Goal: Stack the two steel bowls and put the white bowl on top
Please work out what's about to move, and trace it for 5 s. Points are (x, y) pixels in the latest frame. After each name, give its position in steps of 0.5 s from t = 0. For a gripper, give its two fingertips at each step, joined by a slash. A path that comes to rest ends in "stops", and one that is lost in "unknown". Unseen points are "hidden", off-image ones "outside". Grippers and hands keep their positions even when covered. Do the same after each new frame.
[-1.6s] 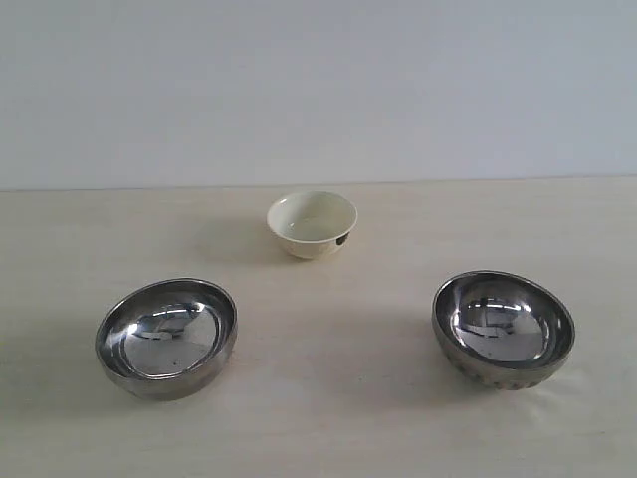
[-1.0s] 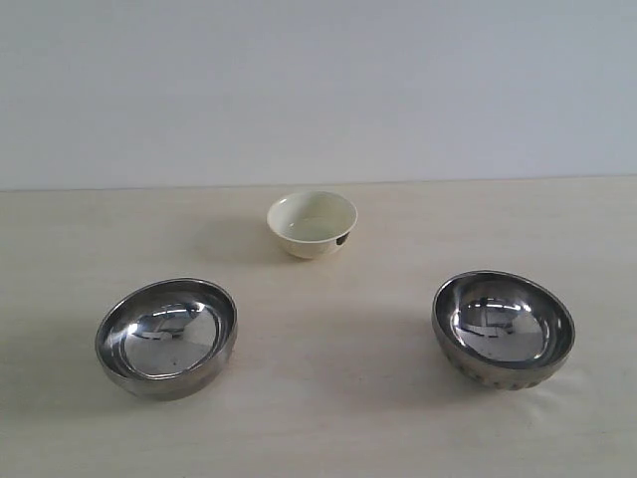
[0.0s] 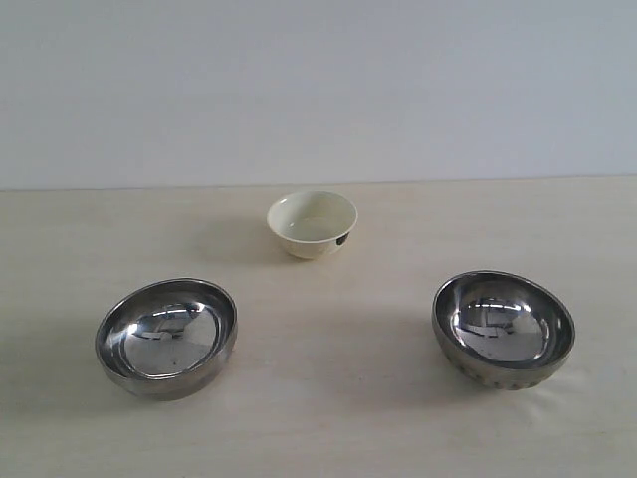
smooth steel bowl: (166, 339) (166, 339) (166, 339) (166, 339) (166, 339) (166, 339) (166, 342) (166, 347) (164, 339) (182, 295) (272, 269)
robot's right gripper: outside outside outside (445, 125)/(454, 129) (281, 136)/(292, 135) (220, 266)/(266, 251) (214, 305)/(257, 296) (209, 339)/(251, 331) (227, 337)/(227, 337) (240, 267)/(240, 267) (336, 251)/(337, 251)

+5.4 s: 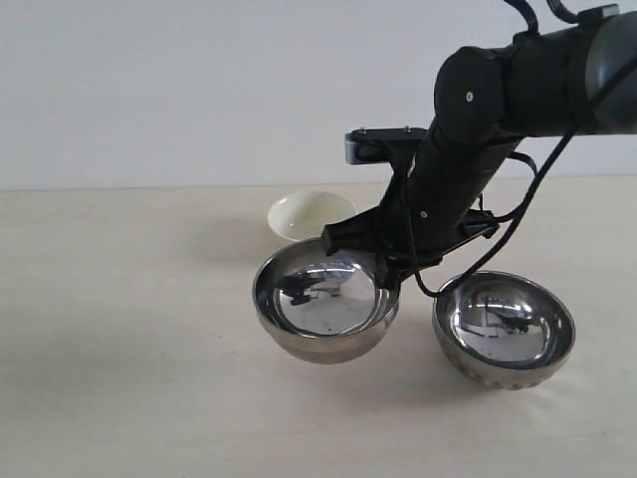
smooth steel bowl: (326, 300) (327, 312) (327, 323) stops
dimpled steel bowl: (504, 330) (504, 330) (504, 330) (504, 330) (504, 330) (504, 330) (504, 330) (504, 330) (504, 330) (501, 314) (490, 274)
robot's right gripper: (378, 281)/(379, 281) (382, 311)/(383, 311) (374, 321)/(386, 320) (378, 265)/(413, 261) (484, 239)/(525, 237) (548, 261)/(590, 262) (547, 295)/(588, 296) (557, 312)/(596, 315) (549, 342)/(587, 346) (559, 345)/(561, 345) (541, 291)/(542, 292)

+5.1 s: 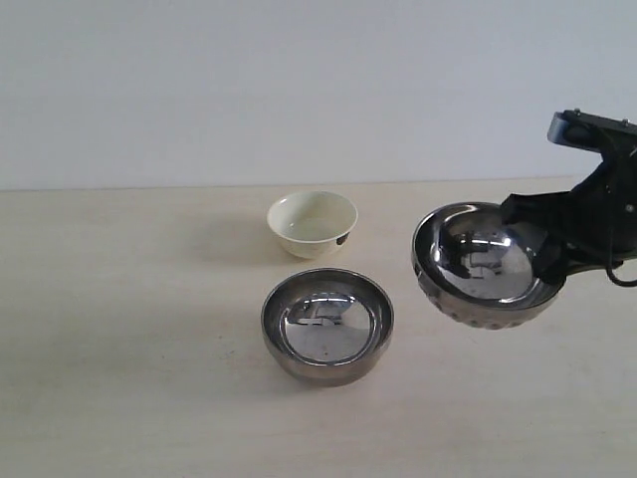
smooth steel bowl: (327, 327) (327, 327) (327, 327) (327, 327) (327, 327) (327, 327) (328, 329) (328, 331) (327, 335) (329, 337) (335, 339)
dimpled steel bowl: (488, 266) (397, 248) (354, 268) (344, 274) (334, 281) (329, 294) (330, 311) (329, 316) (328, 317) (329, 322) (335, 323)
robot's right gripper: (540, 272)/(541, 273) (448, 251)/(449, 251) (405, 274)/(406, 274) (380, 284)/(381, 284) (380, 289)/(381, 290) (384, 294)/(385, 295) (360, 290)/(409, 299) (385, 290)/(387, 290) (386, 294)/(390, 295) (371, 294)/(406, 298) (395, 297)/(395, 297)

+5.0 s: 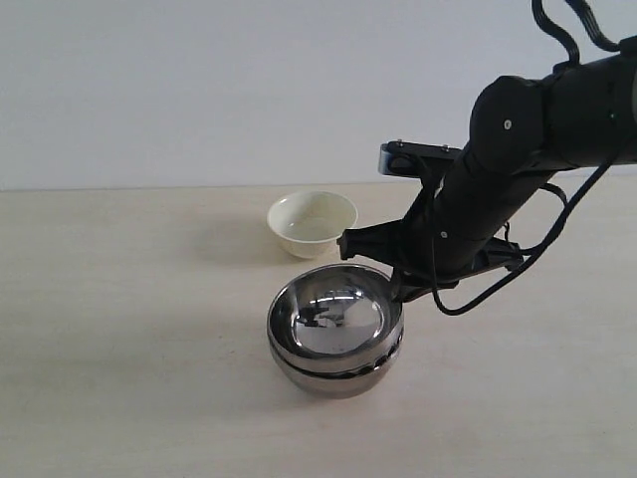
smooth steel bowl: (335, 339) (327, 340) (318, 340) stops
dimpled steel bowl: (335, 323) (327, 324) (318, 325) stops
white ceramic bowl: (313, 225) (313, 225) (313, 225) (313, 225) (313, 225) (313, 226) (314, 228) (308, 214) (306, 188) (305, 161) (315, 187)
robot's right gripper: (395, 297)/(395, 297) (374, 314)/(374, 315) (354, 310)/(396, 313) (330, 176)/(369, 181) (325, 192)/(359, 197) (332, 212)/(364, 217) (344, 233)/(354, 235) (344, 222)/(344, 222) (348, 182)/(348, 182) (348, 153)/(349, 154) (359, 179)/(359, 180)

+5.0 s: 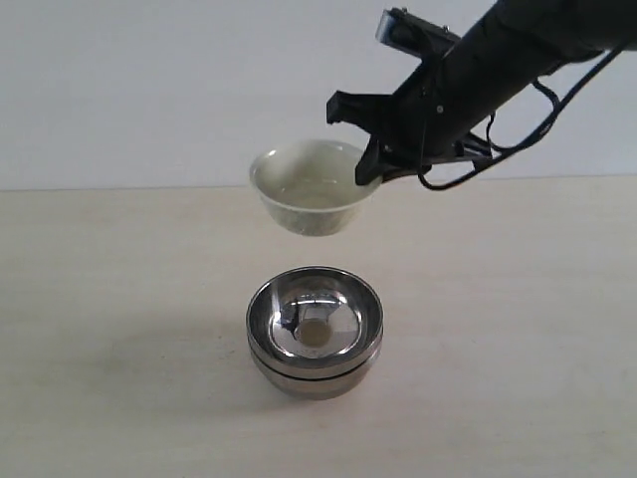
white ceramic bowl: (315, 187) (312, 281) (312, 302) (317, 315) stops
robot's right gripper: (359, 179)/(359, 180) (355, 268)/(355, 268) (355, 269)/(357, 269) (334, 266)/(374, 273) (397, 241)/(418, 239) (442, 269)/(443, 269) (537, 334)/(539, 334) (572, 301)/(573, 302) (624, 305)/(626, 305) outside outside

